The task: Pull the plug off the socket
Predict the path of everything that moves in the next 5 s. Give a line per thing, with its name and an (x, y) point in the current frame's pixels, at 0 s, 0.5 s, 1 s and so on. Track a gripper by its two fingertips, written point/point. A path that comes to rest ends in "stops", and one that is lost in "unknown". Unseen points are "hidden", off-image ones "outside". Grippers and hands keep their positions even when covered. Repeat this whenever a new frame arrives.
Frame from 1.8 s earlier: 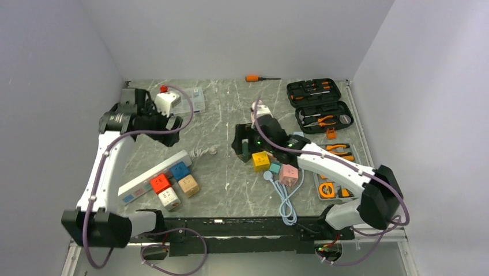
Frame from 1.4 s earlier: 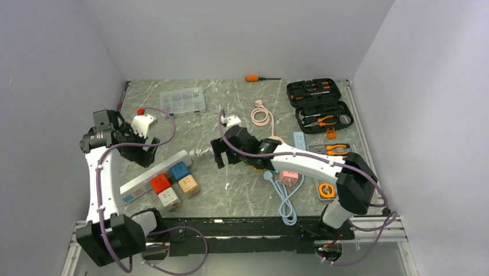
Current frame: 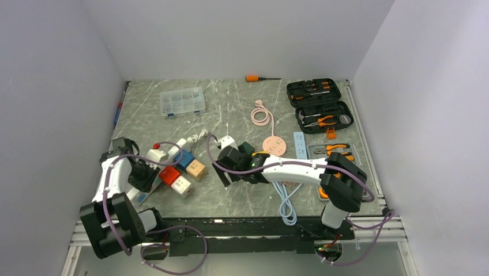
white power strip: (158, 172) (177, 162) (186, 157) (186, 157) (186, 157) (186, 157) (186, 157) (187, 158) (183, 159) (182, 159) (179, 157)
red cube plug: (170, 175) (187, 168) (196, 162) (196, 163) (196, 164) (196, 165) (197, 166) (199, 167) (195, 167) (195, 166) (195, 171)
white cube plug: (182, 186) (198, 178) (207, 173) (207, 173) (209, 175) (209, 175) (209, 176) (211, 176) (209, 178) stops
blue cube plug: (184, 159) (201, 153) (211, 149) (211, 149) hidden (212, 147) (212, 147) (212, 147) hidden hidden hidden
tan cube plug: (196, 169) (212, 163) (222, 159) (222, 159) (222, 159) hidden hidden hidden hidden hidden hidden
robot's left gripper: (144, 186)/(149, 190) (164, 175)/(169, 180) (168, 166)/(183, 178) (148, 151)/(166, 162) (142, 165)/(160, 175) (142, 166)/(159, 177) (144, 168)/(161, 178) (158, 169)/(172, 180) (161, 167)/(175, 176) (165, 167)/(175, 173) (162, 163)/(169, 167)
robot's right gripper: (224, 177)/(241, 166) (240, 177)/(258, 168) (240, 175)/(259, 165) (214, 165)/(232, 152) (192, 167)/(208, 153) (192, 175)/(206, 160) (193, 171)/(202, 161) (193, 171)/(203, 162) (190, 173)/(200, 163) stops

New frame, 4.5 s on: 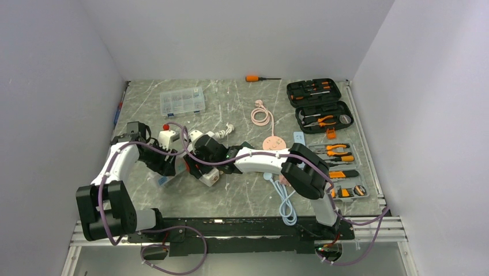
white power strip: (182, 159) (179, 157) (177, 155) (177, 155) (177, 155) (174, 156) stops
red cube plug: (195, 166) (195, 171) (209, 187) (212, 191) stops
white cube plug: (209, 177) (209, 181) (224, 196) (227, 201) stops
robot's right gripper: (190, 172)/(201, 163) (187, 173)/(197, 164) (208, 198)/(216, 186) (208, 200)/(216, 187) (205, 191)/(215, 175) (217, 155)/(232, 142) (202, 150)/(216, 136) (194, 154)/(207, 139) (203, 156)/(217, 143) (216, 137)/(229, 129) (214, 143)/(228, 135)

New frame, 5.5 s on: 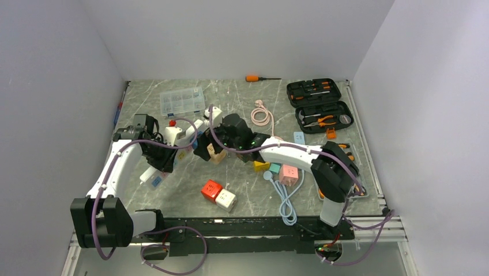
white power strip: (173, 153) (172, 154) (172, 154) (171, 154) (171, 151) (171, 147) (179, 140) (191, 134) (198, 135) (203, 136) (203, 138)
blue cube plug: (203, 143) hidden hidden hidden hidden hidden hidden hidden hidden (213, 163) (214, 162)
tan cube plug: (217, 154) (217, 156) (217, 157) (218, 160) (224, 166) (230, 172) (231, 177) (227, 179) (226, 177) stops
robot's left gripper: (167, 167)/(172, 170) (167, 168)/(172, 172) (165, 169)/(171, 172) (166, 166)/(171, 171) (170, 167)/(175, 171) (158, 158)/(164, 162) (168, 145)/(174, 149) (183, 137)/(187, 142) (187, 138)/(192, 144) (175, 134)/(187, 149) (159, 143)/(175, 157)
robot's right gripper: (195, 152)/(209, 138) (192, 152)/(207, 137) (193, 153)/(203, 142) (196, 154)/(205, 144) (203, 158)/(213, 149) (215, 168)/(225, 159) (210, 173)/(220, 164) (208, 171)/(218, 162) (206, 168)/(219, 156) (217, 158)/(233, 147) (243, 183)/(248, 179)

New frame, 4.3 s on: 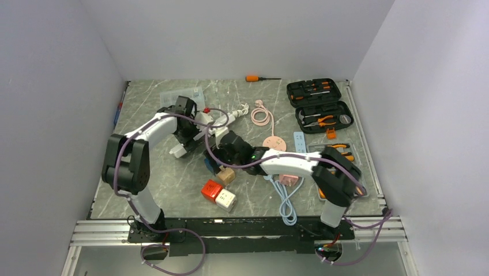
red cube plug: (212, 191) (212, 191) (212, 191) hidden hidden hidden hidden hidden (203, 185) (204, 189) (206, 195)
white cube plug: (225, 200) (225, 200) (225, 200) (218, 204) (209, 210) (198, 207) (187, 195) (188, 193) (188, 193) (189, 191) (190, 188)
robot's left gripper: (180, 135)/(192, 151) (160, 138)/(176, 153) (158, 148)/(174, 162) (153, 153)/(171, 167) (151, 156)/(168, 170) (141, 124)/(163, 136) (143, 138)/(164, 150) (147, 154)/(167, 165) stops
robot's right gripper: (211, 163)/(226, 150) (241, 177)/(248, 172) (237, 193)/(240, 190) (220, 203)/(222, 201) (222, 210)/(223, 208) (206, 217)/(207, 216) (196, 200)/(197, 199) (192, 175)/(203, 161) (188, 182)/(198, 169) (198, 191)/(207, 177) (199, 205)/(208, 186)

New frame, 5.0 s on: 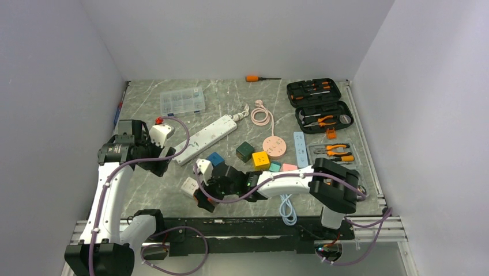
red cube plug: (206, 195) (206, 196) hidden hidden (208, 185) (208, 189) (203, 187) (203, 189) (204, 191) (204, 192) hidden
robot's left gripper: (146, 157)/(166, 169) (146, 157)/(166, 169) (146, 157)/(166, 169) (152, 158)/(169, 172) (176, 162)/(182, 188) (186, 170)/(186, 198) (190, 174)/(189, 201) (191, 179)/(189, 196) (190, 180)/(189, 197) (194, 181)/(192, 198) (181, 180)/(179, 196)
robot's right gripper: (199, 205)/(208, 186) (199, 201)/(211, 182) (199, 202)/(208, 187) (205, 201)/(212, 188) (204, 194)/(209, 178) (205, 199)/(209, 183) (198, 196)/(201, 179) (197, 200)/(199, 182) (197, 200)/(200, 183) (203, 202)/(207, 184) (233, 205)/(238, 189)

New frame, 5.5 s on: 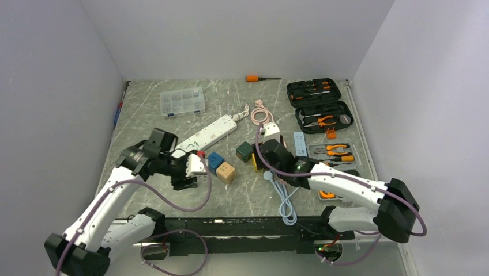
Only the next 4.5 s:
tan cube plug: (225, 172) (225, 172) (225, 172) (225, 173) (225, 174) (225, 174) (225, 174) hidden hidden (197, 172)
robot's left gripper: (198, 170)/(197, 186) (232, 175)/(228, 190) (251, 174)/(249, 188) (258, 179)/(258, 193) (246, 161)/(246, 183) (166, 125)/(183, 148) (139, 135)/(162, 146) (134, 134)/(158, 144) (130, 135)/(154, 144) (136, 140)/(158, 149)
robot's right gripper: (258, 156)/(272, 151) (281, 156)/(295, 158) (283, 150)/(303, 156) (285, 141)/(306, 148) (282, 140)/(301, 145) (242, 149)/(248, 148) (233, 161)/(237, 159) (216, 182)/(218, 180) (194, 174)/(198, 171) (205, 143)/(206, 142)

